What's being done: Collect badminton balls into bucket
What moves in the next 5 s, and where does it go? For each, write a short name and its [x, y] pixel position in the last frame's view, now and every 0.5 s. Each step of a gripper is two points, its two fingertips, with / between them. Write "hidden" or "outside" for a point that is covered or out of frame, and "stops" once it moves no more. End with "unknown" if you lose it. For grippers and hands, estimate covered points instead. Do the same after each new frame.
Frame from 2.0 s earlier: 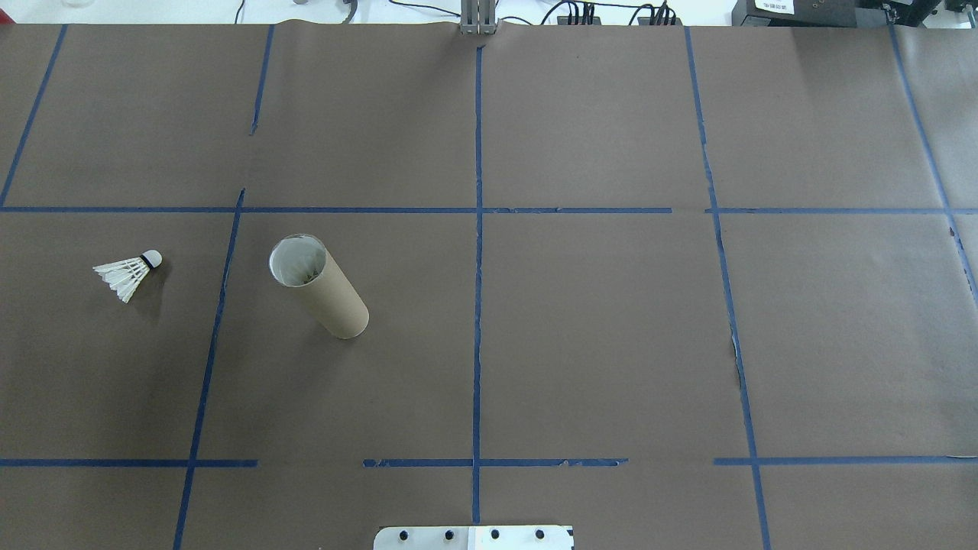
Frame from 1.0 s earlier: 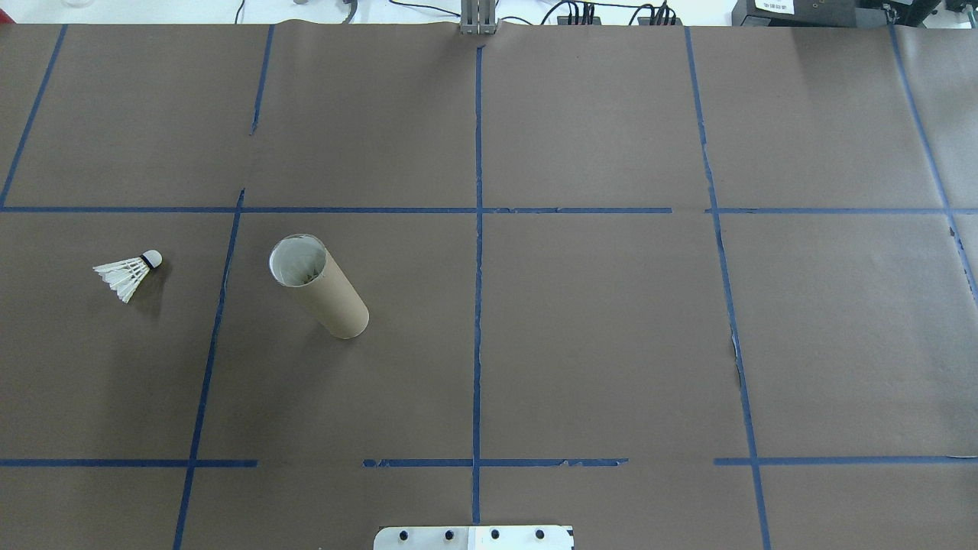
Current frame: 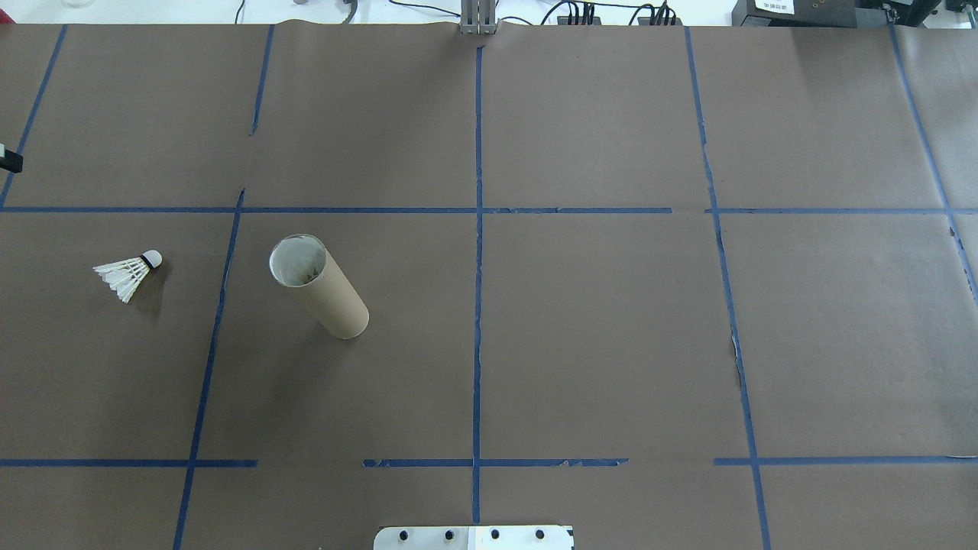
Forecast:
white feather shuttlecock: [128, 273] [128, 273] [128, 273] [128, 273] [128, 273] [128, 273] [129, 273] [131, 279] [137, 289] [150, 291] [139, 260]
black robot gripper: [21, 163]/[0, 199] outside [19, 223]/[4, 259] [83, 233]/[44, 270] [122, 239]/[88, 277] [135, 243]/[102, 279] [133, 251]/[109, 276] [126, 266]/[119, 276] [130, 276]/[127, 282] [142, 277]/[140, 283] [130, 247]/[129, 253]

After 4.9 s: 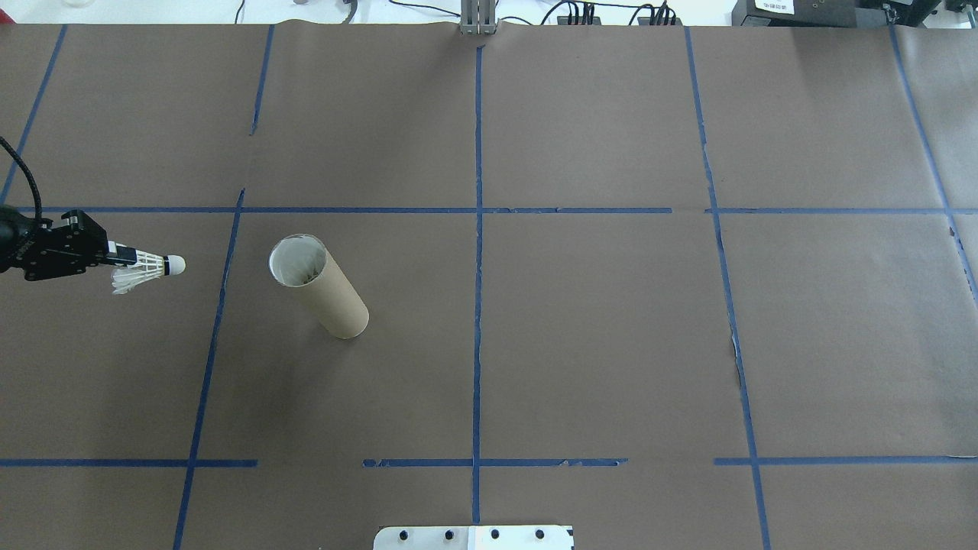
white feather shuttlecock: [144, 267] [123, 232] [101, 191] [87, 128] [93, 103] [95, 122] [118, 179] [223, 200] hidden hidden hidden
black robot gripper: [134, 254]/[133, 260] [115, 221]/[113, 227] [97, 182]/[95, 188] [87, 116]/[86, 123] [102, 88]/[99, 95] [109, 107]/[104, 113] [145, 173]/[139, 176] [246, 194]/[239, 196] [299, 215]/[291, 215] [307, 227]/[299, 227] [311, 239]/[303, 239]

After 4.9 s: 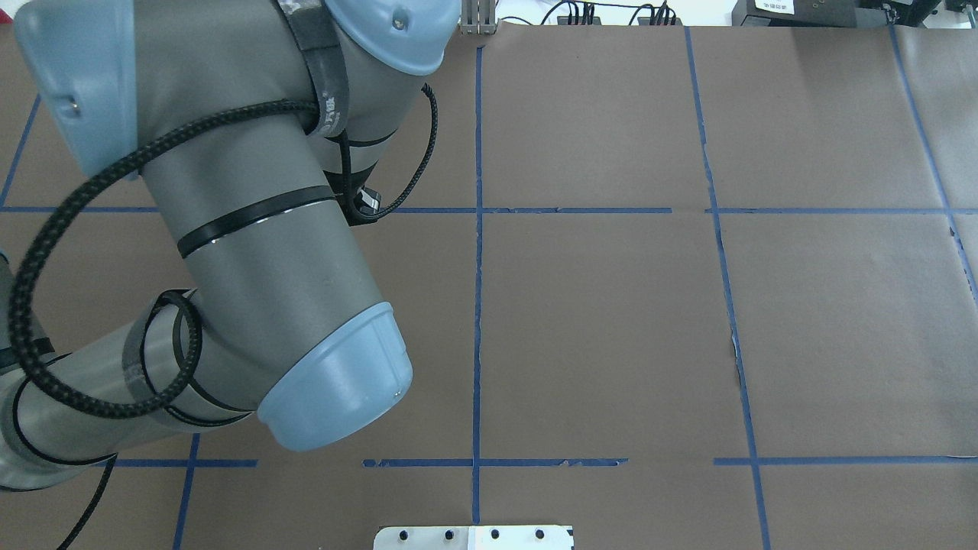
black robot gripper: [310, 237]/[303, 237] [313, 249]/[305, 248] [334, 258]/[277, 239] [343, 240]/[263, 214] [287, 135]/[189, 102] [210, 89]/[116, 58] [124, 104]/[40, 78] [35, 120]/[0, 104] outside outside outside

